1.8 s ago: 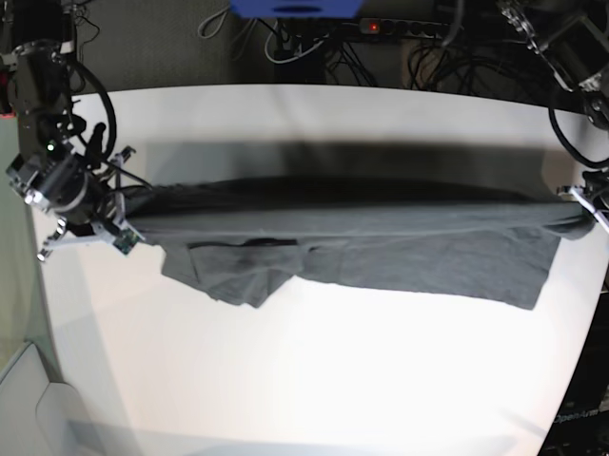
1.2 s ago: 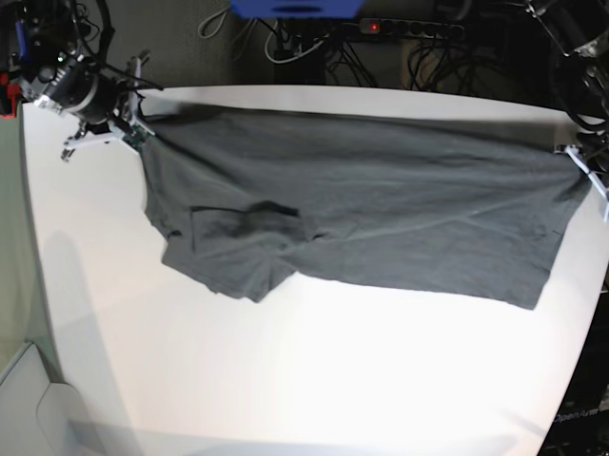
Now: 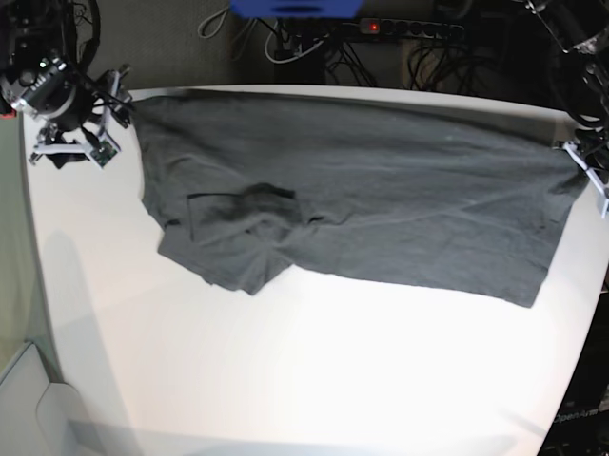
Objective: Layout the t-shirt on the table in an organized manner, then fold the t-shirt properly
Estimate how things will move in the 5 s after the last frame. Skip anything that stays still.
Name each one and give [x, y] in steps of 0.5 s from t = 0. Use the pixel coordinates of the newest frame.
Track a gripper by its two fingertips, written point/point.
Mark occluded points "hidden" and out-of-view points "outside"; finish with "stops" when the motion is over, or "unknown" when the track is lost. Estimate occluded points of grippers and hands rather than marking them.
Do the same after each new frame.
robot's left gripper: [584, 171]/[583, 171] [580, 169]/[578, 169] [575, 167]/[573, 167] [575, 174]/[574, 173] [575, 174]/[574, 173] [575, 174]/[574, 173] [576, 171]/[574, 171] stops
robot's right gripper: [127, 125]/[97, 152] [140, 169]/[105, 191] [165, 157]/[131, 176] [173, 152]/[138, 170] [168, 148]/[151, 156] [164, 157]/[157, 161] [151, 169]/[144, 173] [171, 173]/[151, 183] [172, 172]/[148, 183] [173, 163]/[150, 174] [158, 184]/[156, 185]

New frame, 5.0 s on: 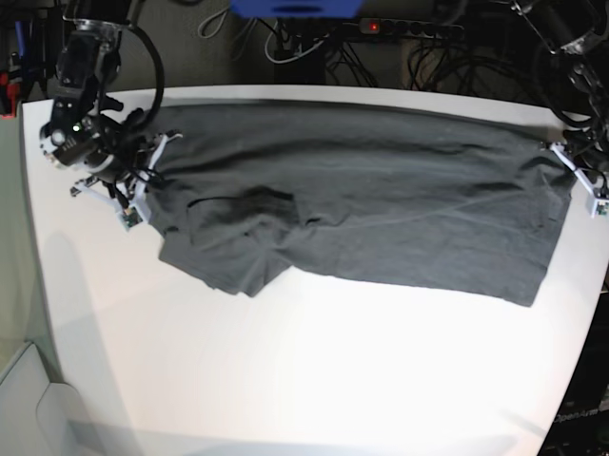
dark grey t-shirt: [345, 194] [338, 192] [338, 189] [338, 187] [338, 185] [338, 184] [339, 182] stops
robot's right gripper: [158, 184]/[156, 185] [142, 175]/[140, 176] [156, 173]/[154, 174] [135, 171]/[133, 172] [169, 137]/[167, 138] [174, 122]/[169, 126] [153, 153]/[129, 166] [160, 157]/[135, 169] [181, 143]/[157, 156] [171, 149]/[167, 152] [177, 125]/[173, 128]

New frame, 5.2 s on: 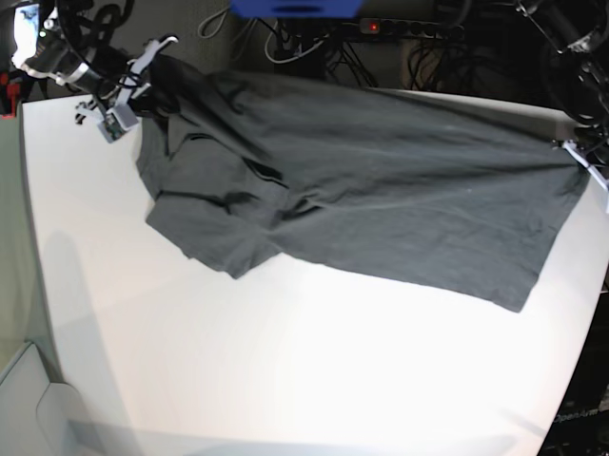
dark grey t-shirt: [343, 180] [361, 170] [363, 169] [359, 168] [359, 168] [360, 168] [350, 194] [340, 219] stops
robot's left gripper: [584, 167]/[582, 167] [600, 172]/[599, 172] [600, 172]/[598, 172] [599, 171]/[598, 171] [594, 170]/[593, 170] [594, 168]/[593, 168] [585, 164]/[583, 164] [571, 161]/[569, 161] [565, 157]/[563, 157] stops
robot's right gripper: [178, 112]/[174, 114] [195, 80]/[192, 83] [220, 59]/[217, 64] [170, 91]/[149, 112] [196, 167]/[195, 168] [197, 183]/[196, 183] [176, 244]/[175, 244] [159, 270]/[158, 270] [137, 262]/[120, 273] [159, 178]/[136, 193] [170, 162]/[146, 177]

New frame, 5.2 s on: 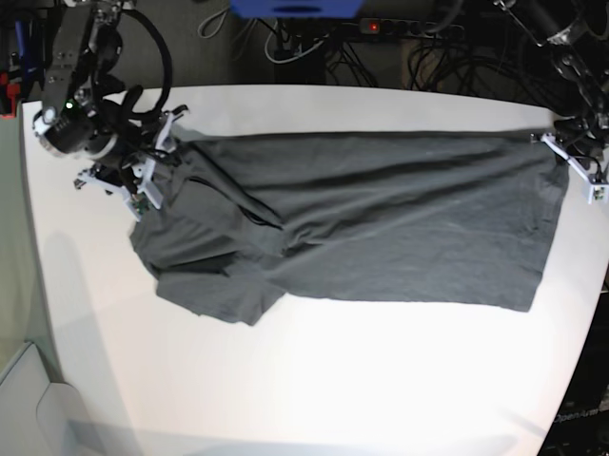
robot's left gripper: [561, 158]/[559, 158] [561, 158]/[560, 158] [561, 158]/[559, 158] [561, 156]/[559, 156] [561, 156]/[559, 156] [563, 161]/[561, 161] [561, 152]/[559, 152] [563, 153]/[558, 153] [595, 141]/[564, 144] [582, 168]/[561, 171] [551, 165]/[550, 165]
robot's right gripper: [179, 162]/[155, 177] [199, 163]/[175, 177] [198, 153]/[175, 167] [196, 154]/[181, 164] [186, 149]/[183, 151] [148, 177]/[146, 179] [148, 194]/[146, 195] [138, 200]/[111, 213] [163, 164]/[135, 177] [155, 169]/[150, 171] [160, 157]/[155, 159]

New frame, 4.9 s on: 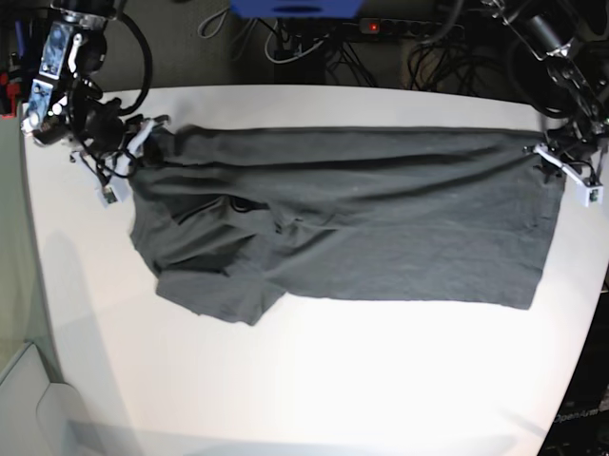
dark grey t-shirt: [337, 217] [340, 206] stops
robot's left gripper: [548, 168]/[547, 168] [559, 138]/[558, 138] [563, 143]/[561, 143] [563, 143]/[562, 143] [573, 138]/[572, 138] [602, 176]/[584, 176] [604, 270]/[571, 274] [568, 277]/[539, 284] [553, 263]/[526, 273] [552, 264]/[526, 276] [538, 267]/[536, 268]
robot's right gripper: [159, 161]/[154, 162] [142, 141]/[137, 143] [138, 147]/[132, 150] [185, 184]/[180, 187] [201, 231]/[196, 234] [177, 279]/[172, 283] [165, 253]/[142, 264] [163, 273]/[141, 279] [179, 273]/[157, 279] [189, 261]/[167, 266] [185, 259]/[181, 260]

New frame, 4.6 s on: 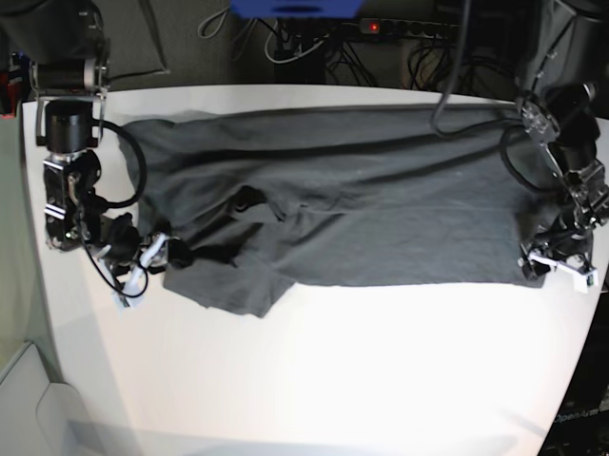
dark grey t-shirt: [340, 201] [342, 202] [344, 203] [347, 197] [350, 188] [352, 178] [355, 167] [359, 157] [358, 151] [356, 146] [351, 142]
robot's left gripper: [550, 265]/[526, 276] [538, 267]/[537, 268] [559, 278]/[558, 279] [562, 274]/[561, 275] [568, 260]/[566, 260] [586, 232]/[585, 232] [580, 204]/[579, 204] [597, 197]/[596, 197] [598, 172]/[597, 172] [591, 157]/[590, 157] [582, 141]/[581, 141]
robot's right gripper: [190, 261]/[168, 266] [185, 260]/[181, 260] [183, 261]/[179, 262] [185, 268]/[182, 270] [164, 254]/[160, 257] [175, 226]/[171, 229] [180, 193]/[176, 196] [177, 182]/[173, 185] [180, 162]/[176, 165] [190, 147]/[187, 151] [182, 140]/[178, 144]

